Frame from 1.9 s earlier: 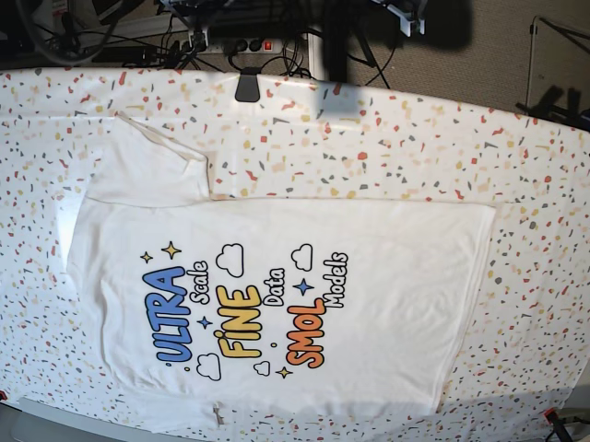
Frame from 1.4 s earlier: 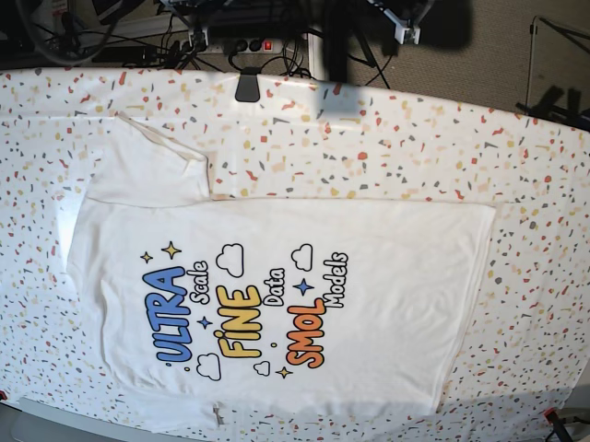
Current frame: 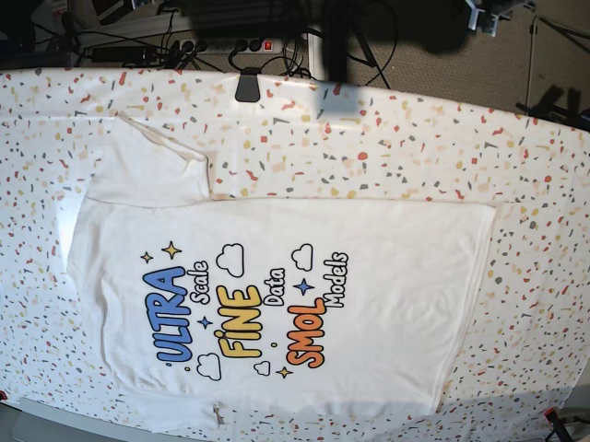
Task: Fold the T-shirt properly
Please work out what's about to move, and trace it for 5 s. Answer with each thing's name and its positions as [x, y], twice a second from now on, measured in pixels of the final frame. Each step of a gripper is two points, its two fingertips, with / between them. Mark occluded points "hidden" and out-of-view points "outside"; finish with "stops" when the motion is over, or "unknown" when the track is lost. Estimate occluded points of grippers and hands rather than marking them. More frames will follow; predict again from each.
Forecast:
robot's left gripper: [477, 33]/[459, 27] [531, 92]/[514, 79] [530, 172]/[512, 152] [475, 214]/[464, 193] [481, 230]/[471, 210] [459, 225]/[452, 204] [463, 229]/[459, 214] [464, 216]/[463, 215] stops
robot's right gripper: outside [167, 24]/[143, 41] [163, 75]/[139, 94] [158, 107]/[132, 126] [158, 107]/[132, 126] [157, 107]/[132, 126] [153, 106]/[128, 125] [152, 106]/[127, 125] [130, 113]/[109, 133] [96, 133]/[83, 154] [116, 138]/[108, 161]

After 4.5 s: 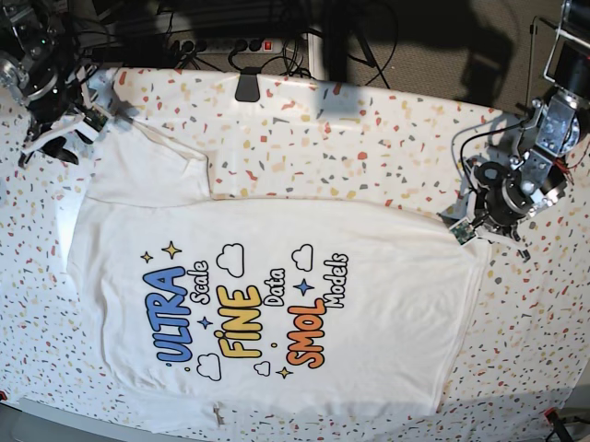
white printed T-shirt: [261, 293] [261, 293] [262, 295] [263, 296] [262, 293] [259, 264] [268, 229] [268, 206] [265, 227] [265, 235] [265, 240]
robot's left gripper: [462, 214]/[461, 213] [463, 217]/[463, 216] [463, 217]/[463, 216] [463, 217]/[463, 216] [459, 217]/[459, 217] [468, 203]/[468, 202] [499, 145]/[499, 145] [495, 124]/[494, 123] [471, 180]/[470, 179] [476, 218]/[475, 218] [481, 230]/[480, 230]
robot's right gripper: [97, 135]/[85, 157] [119, 137]/[112, 160] [147, 150]/[141, 173] [152, 156]/[152, 157] [153, 166]/[152, 167] [120, 128]/[119, 129] [106, 78]/[105, 80] [100, 55]/[99, 56] [88, 141]/[86, 142] [104, 193]/[102, 194] [126, 205]/[125, 206]

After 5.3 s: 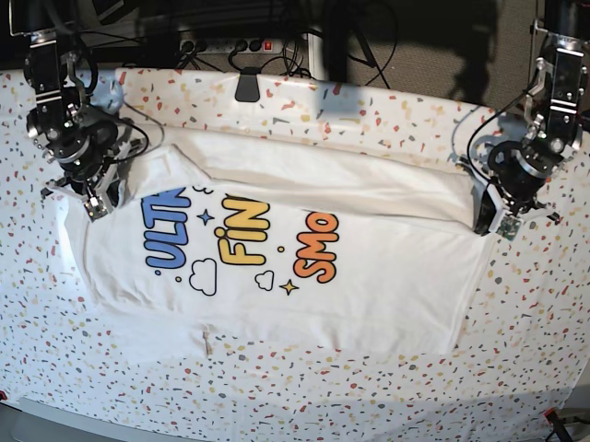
white printed T-shirt: [265, 243] [265, 243] [265, 243] [267, 236] [278, 212] [280, 199] [281, 194] stops
robot's left gripper: [483, 234]/[479, 231] [506, 230]/[487, 220] [482, 231]/[482, 231] [456, 201]/[456, 201] [457, 138]/[457, 138] [510, 226]/[493, 220] [502, 296]/[488, 295] [476, 304]/[464, 305] [459, 290]/[446, 289] [449, 292]/[448, 292] [447, 288]/[446, 288]
robot's right gripper: [125, 206]/[124, 206] [117, 221]/[103, 227] [108, 202]/[107, 202] [120, 169]/[119, 169] [124, 116]/[123, 116] [68, 160]/[67, 161] [96, 215]/[73, 220] [104, 227]/[81, 233] [104, 221]/[81, 227] [93, 271]/[71, 273] [108, 299]/[89, 297]

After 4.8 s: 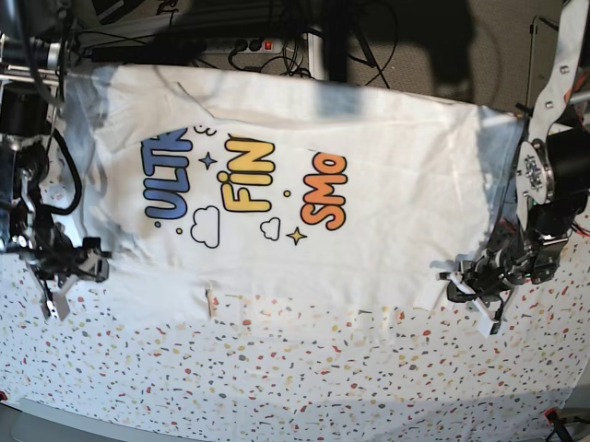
white printed T-shirt: [281, 194] [281, 194] [281, 194] [281, 194] [282, 196] [288, 193] [296, 177] [296, 152] [294, 146] [294, 142] [295, 141]
robot's left gripper: [447, 292]/[446, 292] [448, 287]/[446, 287] [448, 287]/[446, 287] [448, 290]/[447, 290] [451, 303]/[450, 303] [470, 285]/[469, 286] [492, 272]/[490, 272] [490, 214]/[489, 214] [501, 203]/[500, 203] [502, 194]/[501, 193] [527, 190]/[506, 183]
robot's right gripper: [112, 284]/[92, 286] [100, 291]/[82, 290] [118, 274]/[104, 273] [111, 272]/[110, 272] [120, 290]/[119, 290] [138, 257]/[137, 257] [86, 236]/[84, 237] [94, 181]/[93, 182] [88, 181]/[87, 182] [97, 161]/[95, 161] [108, 154]/[87, 160]

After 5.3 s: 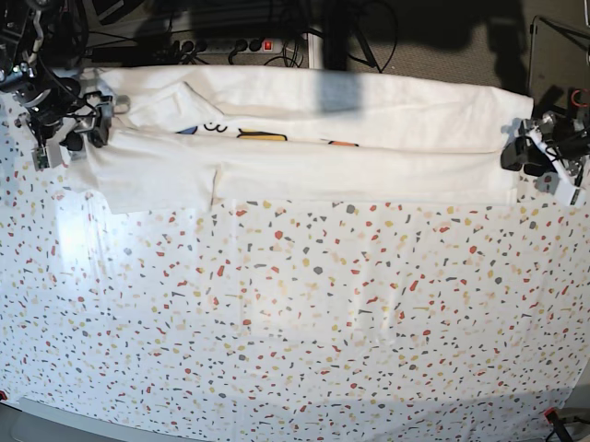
white printed T-shirt: [295, 140] [295, 140] [323, 149] [329, 154] [300, 150] [276, 149] [276, 150] [277, 150] [278, 151] [270, 156] [251, 168]
robot's left gripper: [523, 172]/[503, 167] [488, 161]/[475, 159] [522, 197]/[520, 196] [523, 215]/[520, 214] [410, 199]/[407, 198] [352, 195]/[326, 181] [333, 218]/[307, 203] [419, 224]/[392, 208] [458, 201]/[431, 188] [459, 198]/[431, 185] [455, 203]/[427, 190]
robot's right gripper: [108, 154]/[87, 160] [108, 154]/[87, 160] [102, 165]/[80, 170] [102, 174]/[81, 178] [104, 176]/[83, 179] [104, 176]/[83, 179] [104, 175]/[83, 179] [123, 148]/[104, 151] [144, 145]/[127, 148] [189, 150]/[187, 151] [117, 190]/[115, 191]

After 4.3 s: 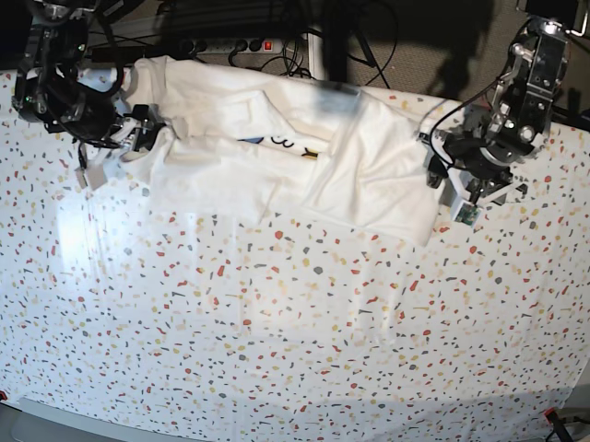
white printed T-shirt: [279, 151] [260, 162] [249, 173] [293, 179] [308, 180] [310, 183] [310, 184] [310, 184] [310, 184] [311, 184] [318, 182]
robot's left gripper: [459, 198]/[432, 185] [458, 200]/[431, 187] [431, 191]/[405, 177] [395, 172]/[370, 159] [393, 172]/[368, 159] [440, 178]/[414, 163] [401, 204]/[370, 184] [340, 172]/[309, 148] [331, 164]/[305, 143] [312, 139]/[308, 135] [417, 159]/[416, 158]
robot's right gripper: [178, 141]/[161, 145] [142, 178]/[140, 178] [145, 210]/[143, 211] [297, 213]/[295, 215] [392, 214]/[367, 236] [391, 254]/[368, 274] [221, 274]/[197, 282] [193, 252]/[169, 258] stops

